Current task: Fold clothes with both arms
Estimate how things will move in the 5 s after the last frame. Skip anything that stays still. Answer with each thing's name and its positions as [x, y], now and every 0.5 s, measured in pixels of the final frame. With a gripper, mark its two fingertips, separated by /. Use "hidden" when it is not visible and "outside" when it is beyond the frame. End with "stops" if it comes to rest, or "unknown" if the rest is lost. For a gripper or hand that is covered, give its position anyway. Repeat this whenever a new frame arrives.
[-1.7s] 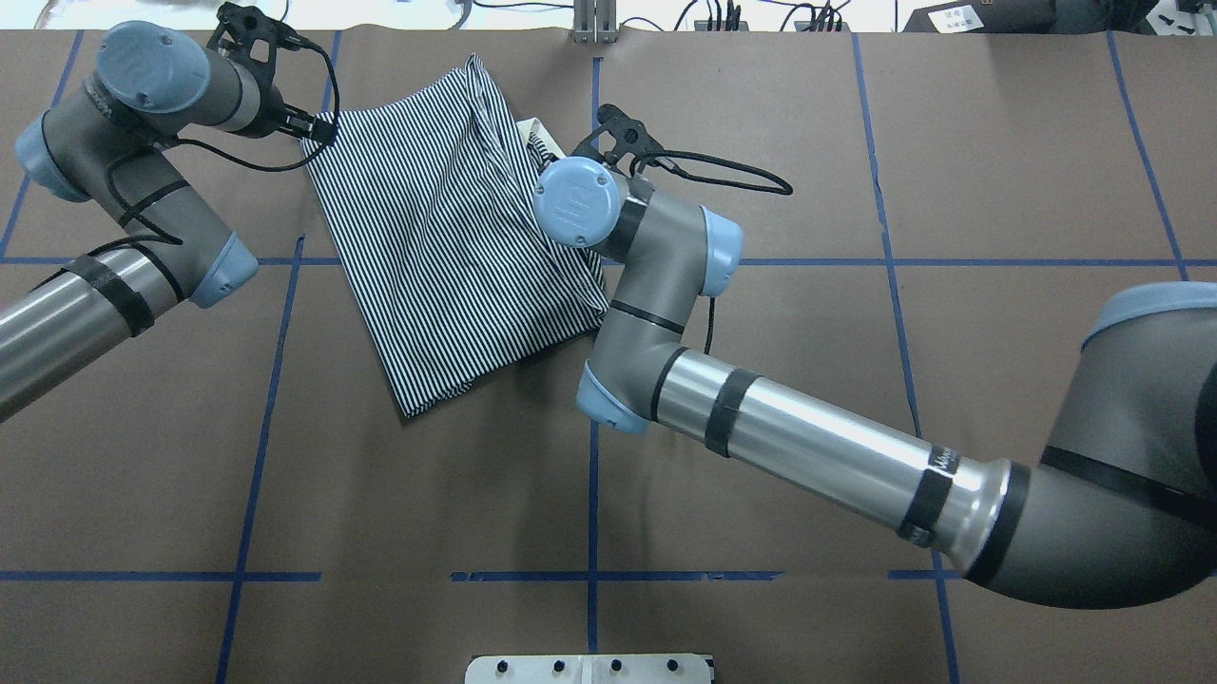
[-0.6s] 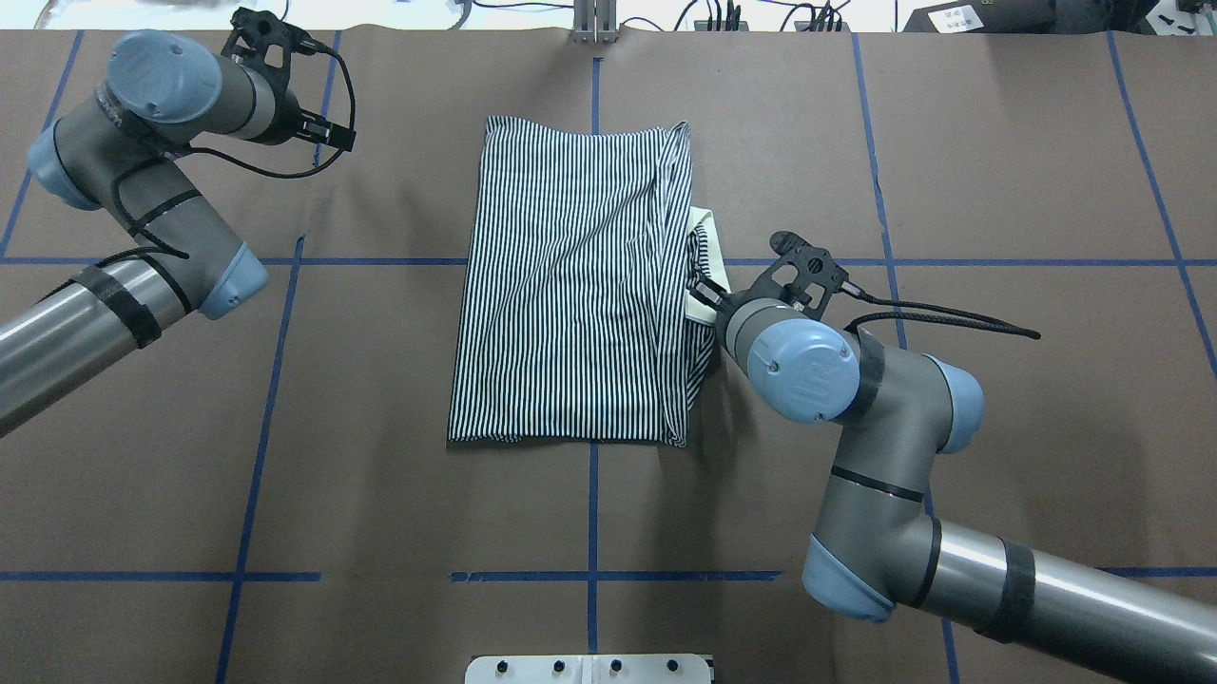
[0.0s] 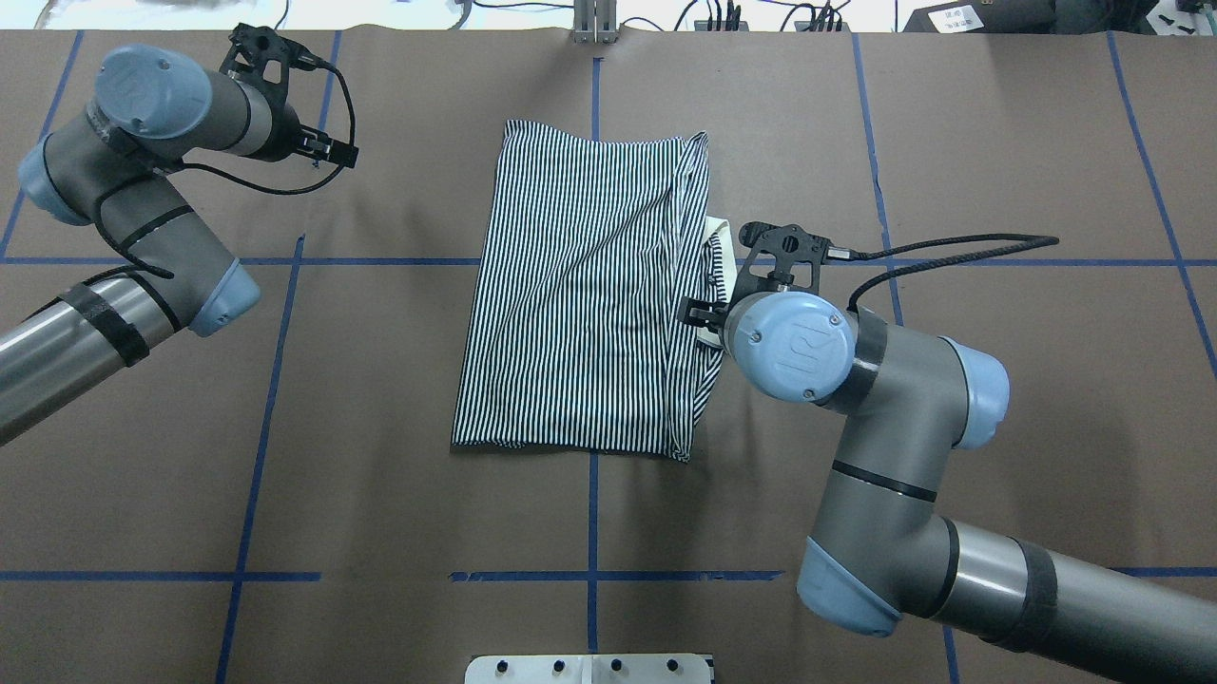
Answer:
striped shirt: [588, 293] [588, 293] [588, 293] [588, 293] [590, 294] [608, 303] stops
robot's left gripper: [292, 134]/[352, 156] [292, 138]/[352, 160] [294, 139]/[353, 161] [297, 140]/[357, 162] [298, 141]/[357, 163] [298, 142]/[358, 163] [303, 143]/[362, 164] [360, 185]/[420, 192] [418, 338]/[482, 332] [464, 425]/[499, 412] [474, 451]/[501, 441]
robot's right gripper: [703, 314]/[773, 332] [655, 366]/[731, 372] [659, 449]/[702, 442] [677, 459]/[687, 457] [691, 445]/[693, 444] [733, 479]/[735, 479] [697, 489]/[754, 482] [685, 441]/[758, 439] [714, 391]/[782, 407] [718, 379]/[785, 397] [719, 377]/[786, 396]

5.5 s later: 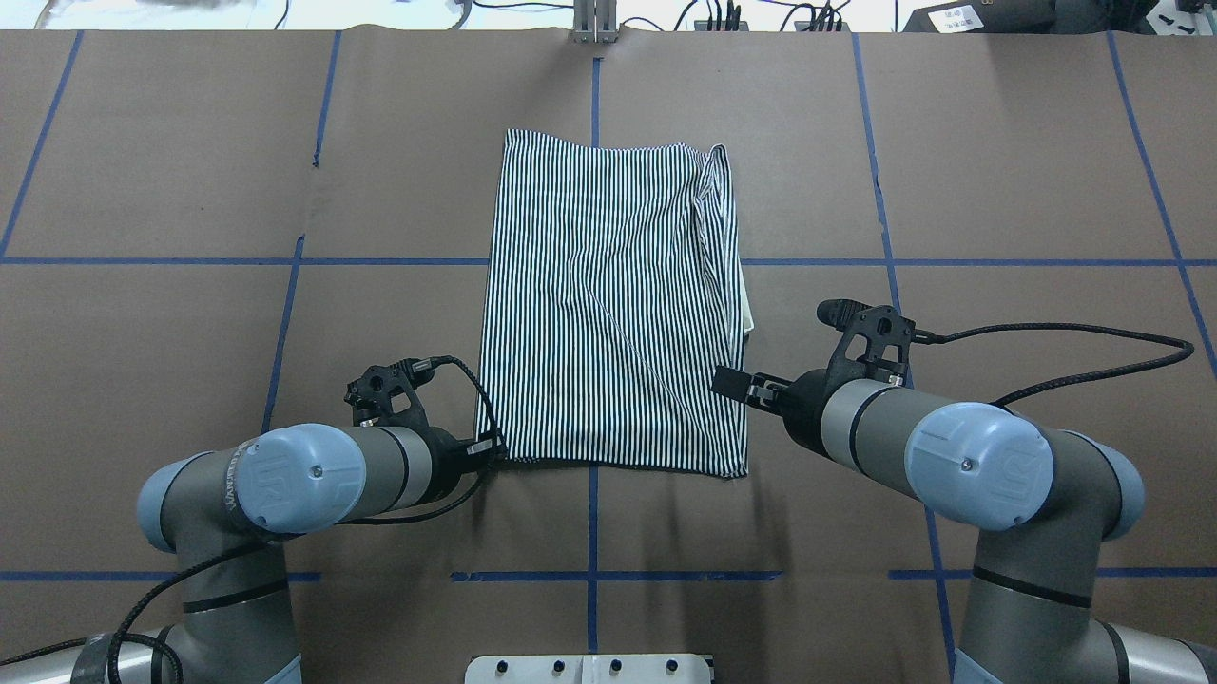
striped shirt: [612, 306] [612, 306] [612, 306] [612, 306] [612, 306] [612, 306] [612, 306] [612, 308] [611, 316] [609, 333] [606, 350]
robot's left gripper: [478, 460]/[501, 451] [490, 454]/[491, 454] [493, 452]/[494, 452] [496, 451]/[497, 451] [497, 451]/[498, 451] [497, 451]/[498, 451] [497, 451]/[498, 451] [499, 448]/[500, 448] [483, 458]/[484, 457] [442, 479]/[443, 479] [463, 375]/[464, 375]
robot's right gripper: [719, 377]/[786, 396] [720, 378]/[786, 398] [685, 371]/[742, 403] [669, 391]/[719, 423] [666, 417]/[713, 446] [671, 426]/[711, 450] [690, 436]/[692, 438] [688, 427]/[690, 428] [695, 423]/[698, 424] [730, 446]/[733, 447] [692, 376]/[695, 378]

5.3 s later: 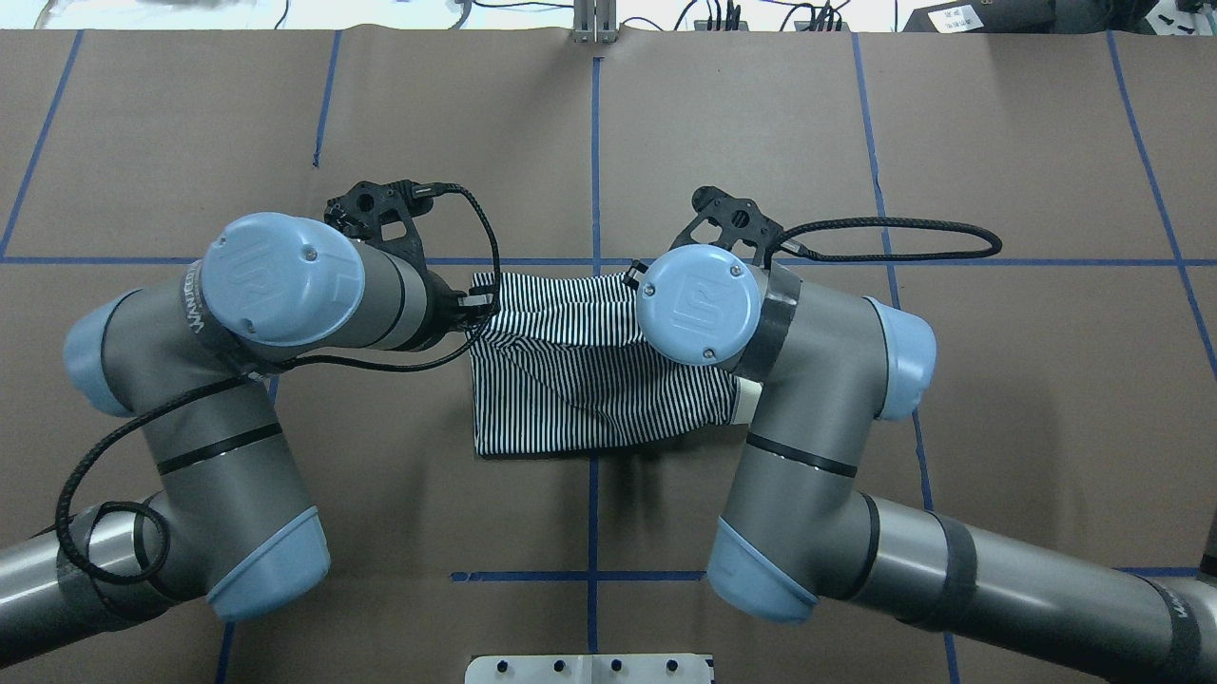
striped shirt: [605, 361] [605, 353] [605, 350] [605, 350] [605, 350] [605, 345] stops
robot's left gripper: [466, 321]/[467, 320] [476, 302]/[476, 302] [461, 292]/[484, 290] [394, 241]/[463, 249] [390, 237]/[459, 246] [389, 236]/[459, 245] [390, 240]/[459, 248] [430, 290]/[499, 293] [470, 337]/[537, 338] [464, 300]/[530, 301] [421, 213]/[485, 219]
robot's right gripper: [677, 304]/[679, 305] [668, 266]/[669, 268] [646, 255]/[677, 269] [601, 266]/[669, 287] [598, 321]/[666, 329] [620, 276]/[685, 280] [683, 176]/[747, 179] [695, 148]/[762, 152] [700, 155]/[767, 160] [700, 165]/[767, 170] [703, 178]/[770, 183]

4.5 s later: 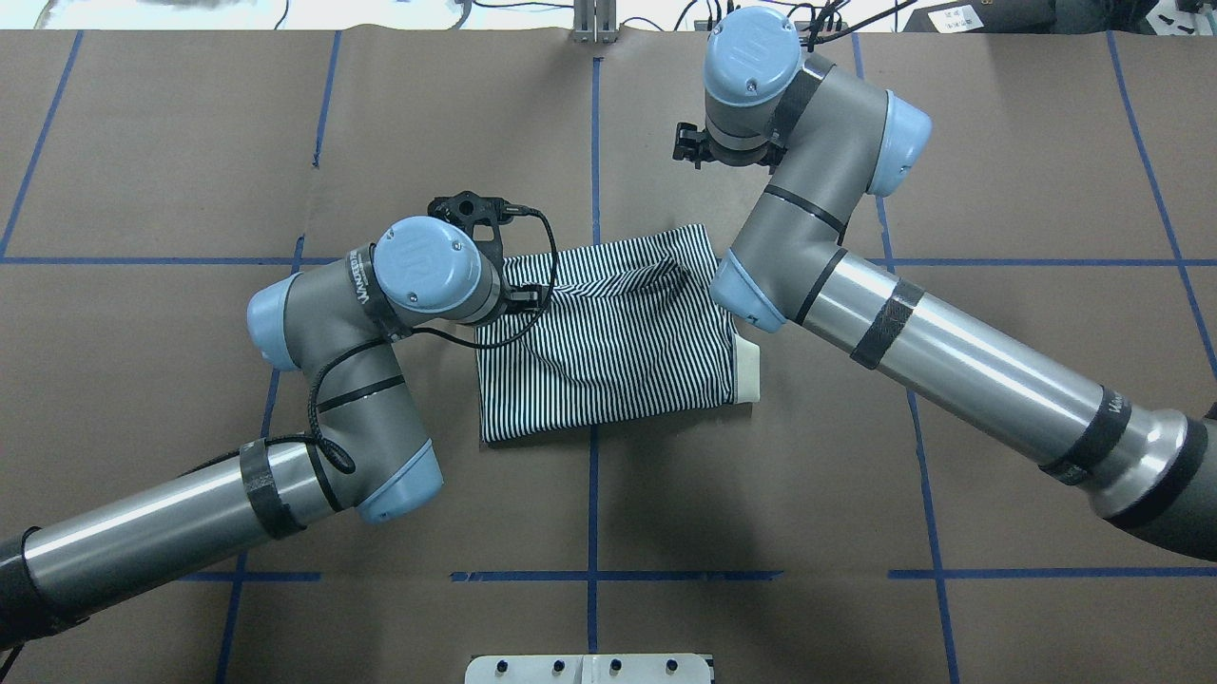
robot's left gripper: [464, 300]/[530, 301] [421, 213]/[485, 219] [410, 189]/[476, 198] [334, 191]/[409, 212] [94, 137]/[177, 181] outside outside outside outside outside outside
robot's right gripper: [700, 165]/[767, 170] [703, 178]/[770, 183] [712, 190]/[779, 196] [808, 190]/[882, 190] [1101, 193]/[1180, 172] outside outside outside outside outside outside

